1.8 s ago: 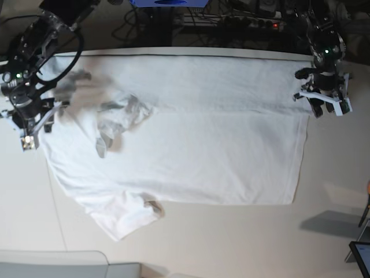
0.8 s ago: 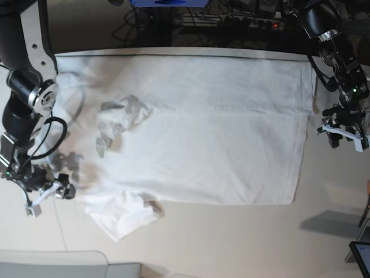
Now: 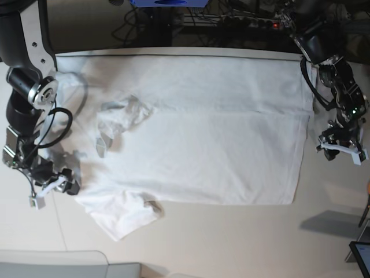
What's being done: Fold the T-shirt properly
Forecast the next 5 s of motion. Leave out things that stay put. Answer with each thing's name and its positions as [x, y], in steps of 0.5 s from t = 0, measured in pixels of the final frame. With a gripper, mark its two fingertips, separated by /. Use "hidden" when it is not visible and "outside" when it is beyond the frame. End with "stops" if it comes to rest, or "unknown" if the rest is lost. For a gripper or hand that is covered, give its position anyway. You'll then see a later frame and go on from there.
white T-shirt: [172, 132] [172, 132] [172, 132] [172, 132] [172, 132] [172, 133] [169, 133] [164, 132] [160, 130] [156, 125] [153, 121]
robot's left gripper: [337, 149]/[325, 156] [318, 184]/[302, 195] [303, 187]/[284, 199] [294, 190]/[274, 201] [285, 191]/[280, 194] [286, 191]/[285, 192] [281, 200]/[279, 200] [284, 190]/[283, 191] [283, 191]/[281, 191] [279, 183]/[277, 183] [277, 178]/[275, 178]
robot's right gripper: [79, 188]/[67, 185] [75, 183]/[73, 183] [75, 183]/[73, 183] [73, 182]/[71, 182] [73, 182]/[71, 182] [74, 182]/[73, 182] [67, 186]/[65, 185] [52, 189]/[50, 188] [43, 177]/[41, 177] [35, 172]/[33, 172] [33, 152]/[31, 152]

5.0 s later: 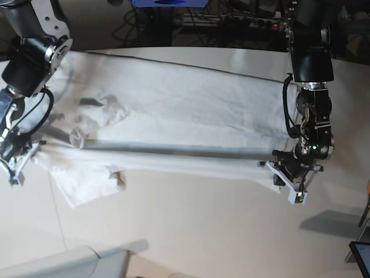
robot's left gripper: [277, 178]/[275, 178] [276, 170]/[275, 170] [276, 161]/[274, 161] [274, 160]/[273, 160] stops
robot's right gripper: [33, 152]/[31, 152] [32, 148]/[30, 148] [40, 134]/[38, 134] [41, 132]/[25, 131] [15, 164]/outside [83, 201]/[65, 205] [92, 193]/[77, 193] [88, 195]/[74, 194] [88, 191]/[73, 194] [92, 192]/[91, 193] [83, 182]/[81, 182]

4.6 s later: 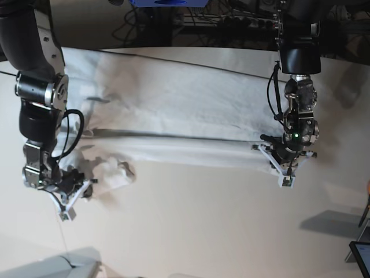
white T-shirt: [151, 115] [151, 114] [153, 112] [154, 109] [156, 108] stops
robot's right gripper: [91, 191]/[89, 191] [84, 183]/[83, 183] [71, 170]/[69, 171] [89, 139]/[87, 140] [119, 109]/[117, 110] [128, 89]/[127, 90] [112, 85]/[111, 86] [111, 75]/[110, 76] [114, 73]/[108, 77] [91, 90]/[76, 98] [98, 125]/[93, 127]

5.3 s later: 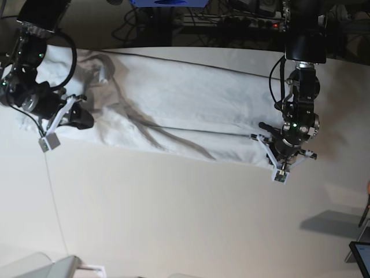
robot's left gripper: [272, 158]/[271, 158] [272, 158]/[270, 157] [272, 158]/[270, 158] [269, 159]/[268, 158] [271, 149]/[270, 149] [275, 150]/[273, 149] [273, 150]/[272, 149] [274, 149]/[272, 148] [273, 140]/[271, 139] [289, 137]/[282, 133] [284, 140]/[275, 133]
robot's right gripper: [94, 123]/[94, 124] [121, 90]/[121, 90] [127, 94]/[127, 94] [116, 133]/[116, 133] [142, 124]/[141, 124] [145, 113]/[145, 113] [146, 128]/[145, 128] [137, 127]/[137, 127] stops

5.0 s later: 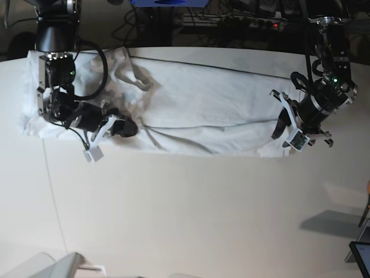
white T-shirt: [158, 105] [158, 105] [158, 105] [158, 107] [160, 113] [161, 116] stops
robot's left gripper: [284, 140]/[275, 133] [296, 132]/[296, 132] [285, 113]/[285, 113] [272, 109]/[272, 109] [273, 112]/[273, 112] [278, 118]/[278, 118] [275, 173]/[266, 167] [260, 186]/[252, 176] [257, 176]/[249, 166] [269, 177]/[260, 168] [274, 129]/[274, 129]
robot's right gripper: [137, 127]/[137, 127] [138, 126]/[138, 126] [95, 122]/[94, 122] [65, 108]/[65, 108] [55, 114]/[55, 114] [52, 123]/[52, 123] [52, 132]/[51, 132] [50, 130]/[50, 130] [51, 130]/[50, 130] [51, 129]/[51, 129] [57, 129]/[57, 129]

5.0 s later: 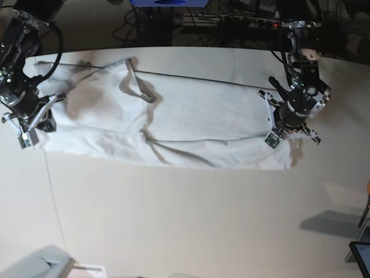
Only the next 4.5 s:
robot's left gripper: [274, 129]/[274, 129] [258, 117]/[258, 117] [264, 118]/[263, 118] [297, 135]/[297, 134] [348, 122]/[331, 120] [339, 130]/[326, 131] [314, 138]/[301, 140] [295, 139]/[283, 141] [285, 139]/[281, 139] [287, 132]/[285, 132]
robot's right gripper: [57, 129]/[57, 129] [70, 121]/[70, 121] [63, 116]/[63, 116] [62, 125]/[61, 125] [65, 126]/[65, 126] stops

